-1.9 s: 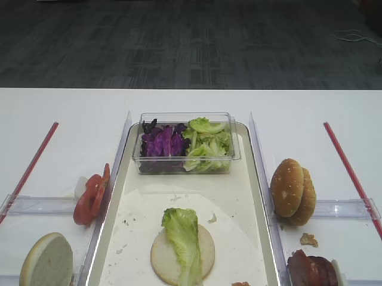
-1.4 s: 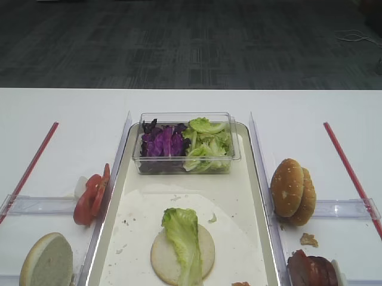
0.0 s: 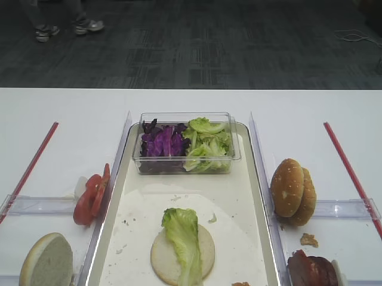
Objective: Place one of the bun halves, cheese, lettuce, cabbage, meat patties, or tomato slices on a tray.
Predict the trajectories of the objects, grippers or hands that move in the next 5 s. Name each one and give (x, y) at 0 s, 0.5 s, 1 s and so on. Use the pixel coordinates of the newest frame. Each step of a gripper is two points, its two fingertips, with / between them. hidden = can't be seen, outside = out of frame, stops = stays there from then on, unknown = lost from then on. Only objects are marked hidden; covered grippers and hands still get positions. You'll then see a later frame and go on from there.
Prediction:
robot's right gripper: outside outside outside outside outside (365, 222)/outside (317, 235)/(347, 231) (292, 253)/(321, 247) (288, 265)/(313, 261) (291, 270)/(307, 267) (297, 269)/(303, 268)

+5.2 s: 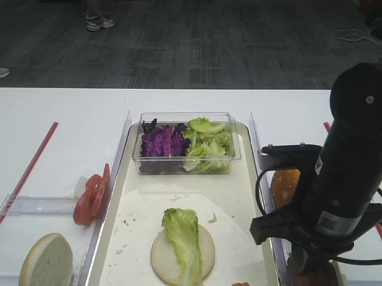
pink meat patty slice: (300, 274) (301, 270) (302, 264) (287, 256) (262, 255) (235, 251) (208, 240) (184, 233) (177, 240) (178, 244) (180, 246)
robot's right gripper: (298, 270)/(304, 269) (298, 260)/(304, 259) (303, 252)/(308, 251) (284, 244)/(290, 243) (259, 243)/(264, 243) (237, 233)/(242, 233) (209, 236)/(213, 236) (187, 212)/(190, 214) (183, 228)/(186, 229) (185, 232)/(188, 233) (184, 231)/(188, 233)

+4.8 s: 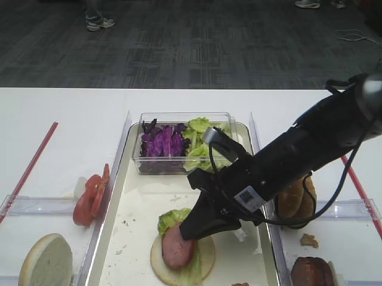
robot's right gripper: (185, 232)/(188, 233) (179, 228)/(193, 234) (183, 222)/(201, 229) (196, 216)/(216, 221) (214, 183)/(235, 185) (227, 157)/(248, 158) (249, 159)/(269, 156) (285, 145)/(305, 145) (338, 137)/(360, 137) (360, 132)/(381, 132) (380, 139)/outside

